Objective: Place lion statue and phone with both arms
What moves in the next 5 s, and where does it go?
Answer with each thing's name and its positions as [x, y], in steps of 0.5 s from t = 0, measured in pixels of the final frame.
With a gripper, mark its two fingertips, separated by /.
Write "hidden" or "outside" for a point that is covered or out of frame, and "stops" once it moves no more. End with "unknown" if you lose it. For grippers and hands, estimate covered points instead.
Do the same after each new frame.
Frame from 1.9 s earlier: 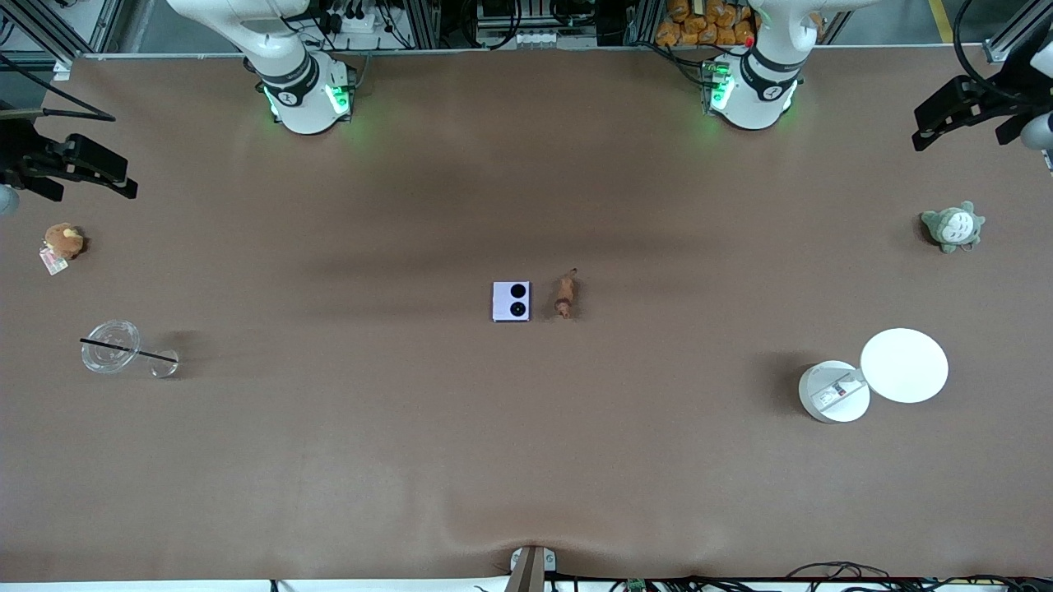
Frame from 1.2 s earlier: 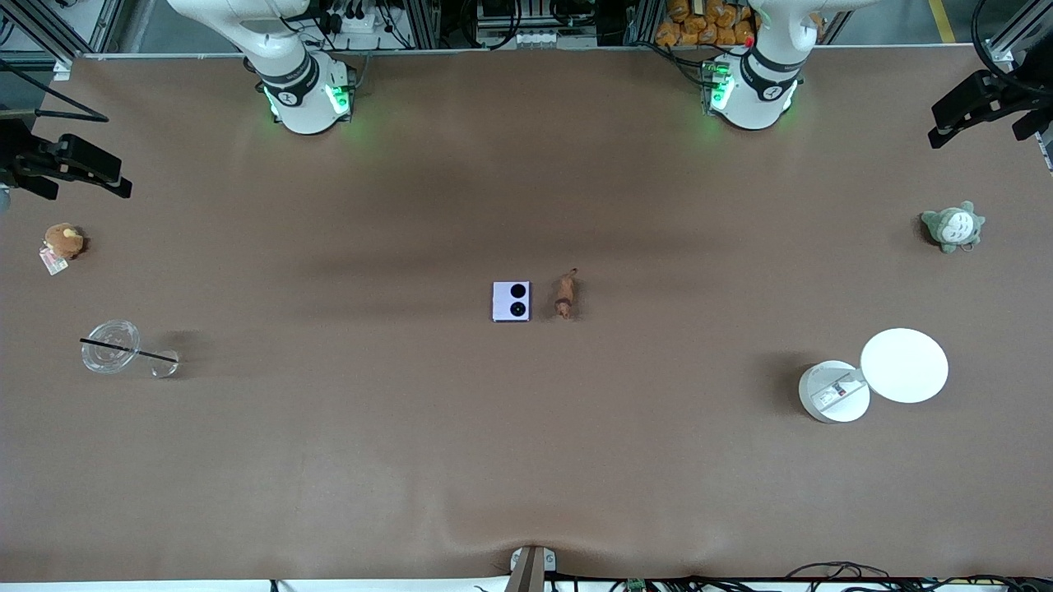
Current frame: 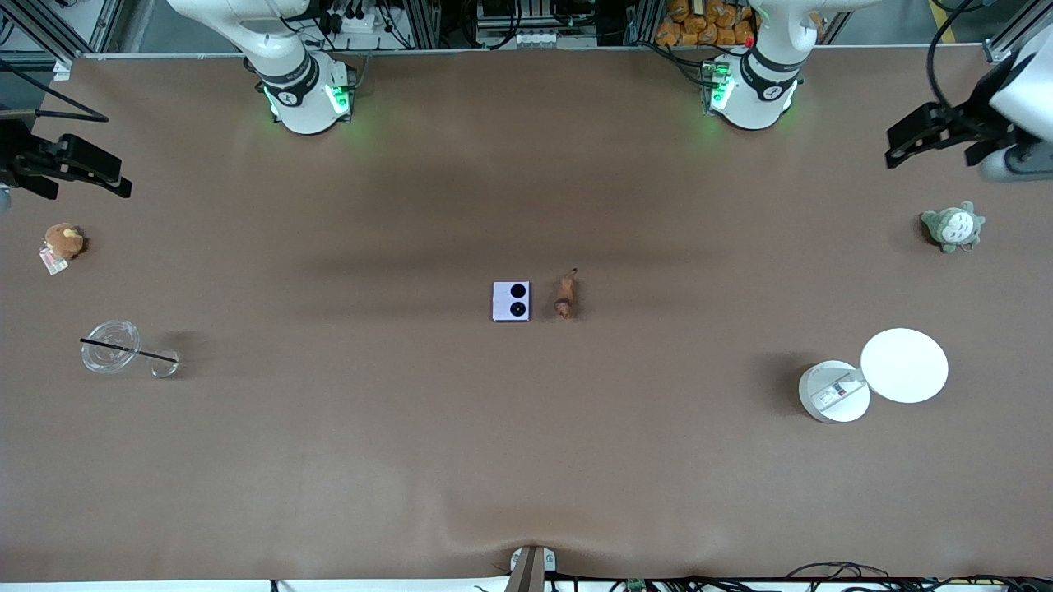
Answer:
robot's left gripper: [891, 164]/[965, 160] [821, 201]/[890, 202] [712, 261]/[773, 261] [610, 308]/[662, 300] [552, 304]/[598, 297] [544, 304]/[582, 301] [553, 306]/[575, 304] [564, 317]/[581, 315] [629, 355]/[648, 353] [686, 373]/[706, 372] [723, 381]/[743, 381]
robot's right gripper: [60, 193]/[128, 191] [62, 193]/[130, 191] [61, 193]/[129, 191] [61, 193]/[129, 191] [62, 193]/[129, 191] [65, 196]/[132, 194] [90, 214]/[154, 211] [150, 217]/[205, 211] [238, 223]/[295, 217] [374, 255]/[425, 250] [472, 286]/[518, 282]

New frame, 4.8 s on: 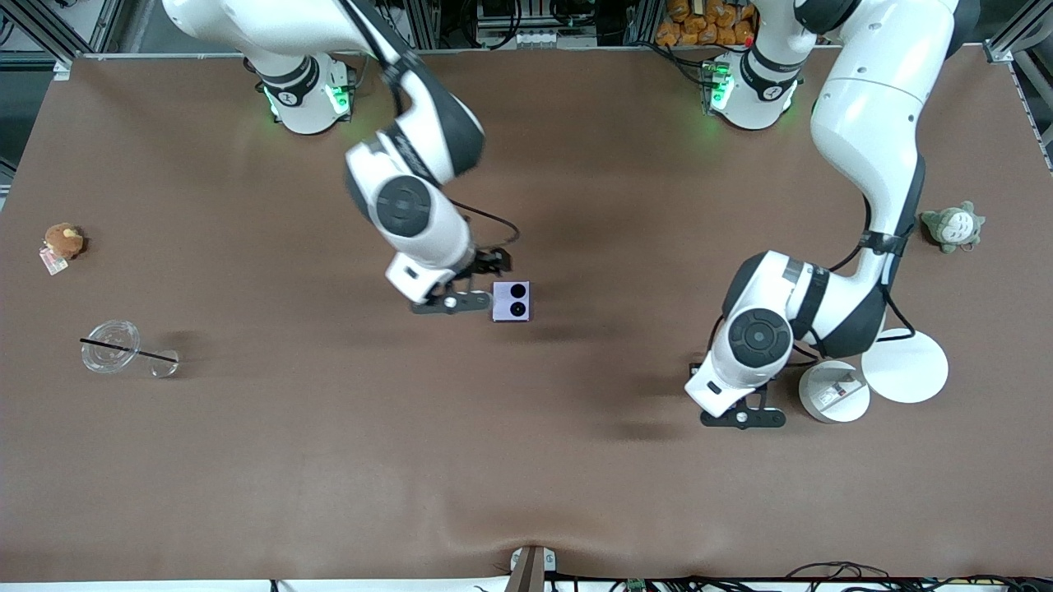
lavender folded phone: [512, 301] [512, 301] [512, 301] [512, 301] [512, 301] [490, 308] [443, 323] [390, 336] [322, 349] [269, 363] [252, 365]
robot's left gripper: [715, 380]/[735, 380] [740, 383]/[760, 384] [757, 386]/[777, 388] [772, 388]/[791, 391] [766, 389]/[805, 394] [768, 384]/[823, 392] [796, 346]/[860, 351] [822, 294]/[891, 295] [831, 252]/[904, 253] [834, 241]/[903, 241] [835, 229]/[904, 229]
robot's right gripper: [448, 275]/[496, 271] [488, 294]/[530, 290] [484, 300]/[525, 299] [487, 299]/[528, 300] [492, 297]/[529, 297] [484, 306]/[520, 310] [416, 323]/[454, 333] [370, 321]/[409, 334] [292, 346]/[330, 358] [246, 360]/[282, 363] [238, 359]/[273, 361]

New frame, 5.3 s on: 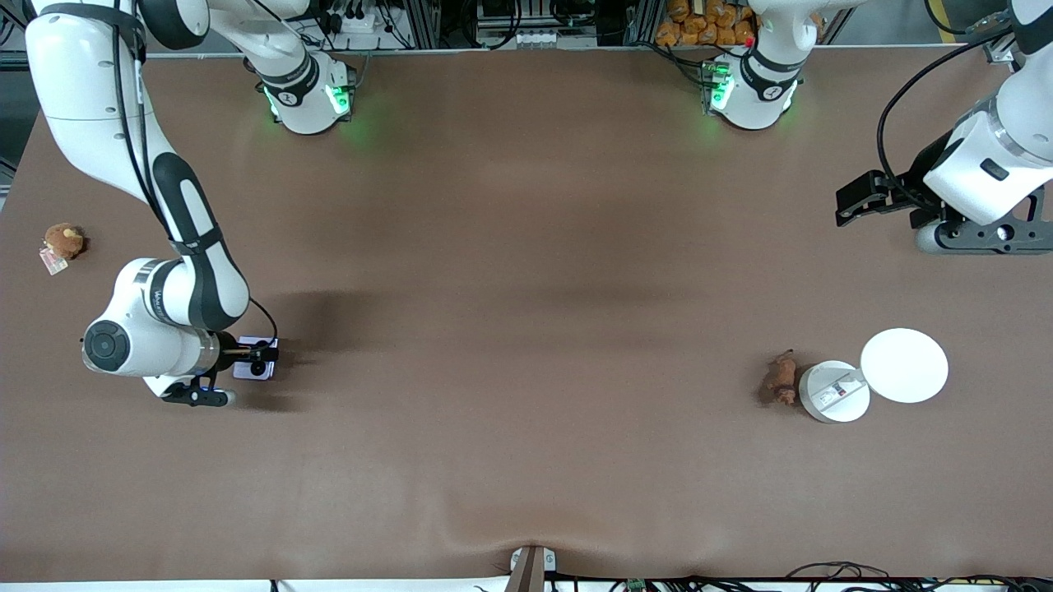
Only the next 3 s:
robot's left gripper: [840, 223]/[909, 223] [854, 218]/[923, 216] [891, 204]/[961, 196] [888, 172]/[957, 164] [909, 165]/[984, 157] [907, 167]/[982, 160] [898, 174]/[970, 169]
robot's right gripper: [238, 352]/[272, 354] [227, 352]/[261, 354] [220, 352]/[261, 354] [215, 362]/[258, 362] [164, 364]/[217, 357] [77, 277]/[141, 269] [27, 158]/[98, 153]

